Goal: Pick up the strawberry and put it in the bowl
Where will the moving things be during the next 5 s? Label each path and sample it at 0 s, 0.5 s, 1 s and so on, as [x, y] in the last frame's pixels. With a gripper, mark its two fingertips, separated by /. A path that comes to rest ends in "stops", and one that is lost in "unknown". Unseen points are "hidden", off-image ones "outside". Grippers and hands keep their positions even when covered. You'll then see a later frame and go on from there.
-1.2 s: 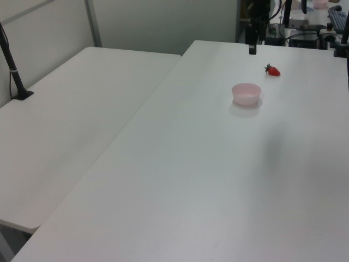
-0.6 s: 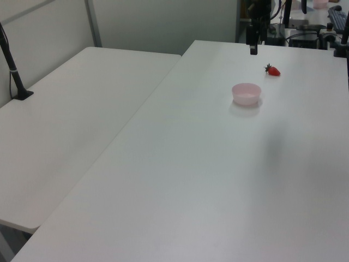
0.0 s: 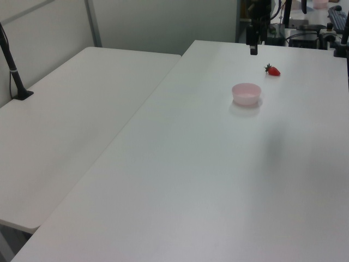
red strawberry: [273, 71] [273, 71] [273, 71] [273, 71] [273, 71] [273, 71] [273, 71] [270, 69] [255, 70] [238, 82] [245, 94]
gripper: [263, 41]/[254, 54] [264, 41]/[254, 54] [260, 44]/[253, 57] [264, 41]/[258, 51] [271, 42]/[265, 52] [278, 55]/[272, 64] [277, 66]/[271, 74] [273, 70]/[269, 75] [254, 66]/[250, 71] [238, 83]/[234, 88] [245, 81]/[239, 89]

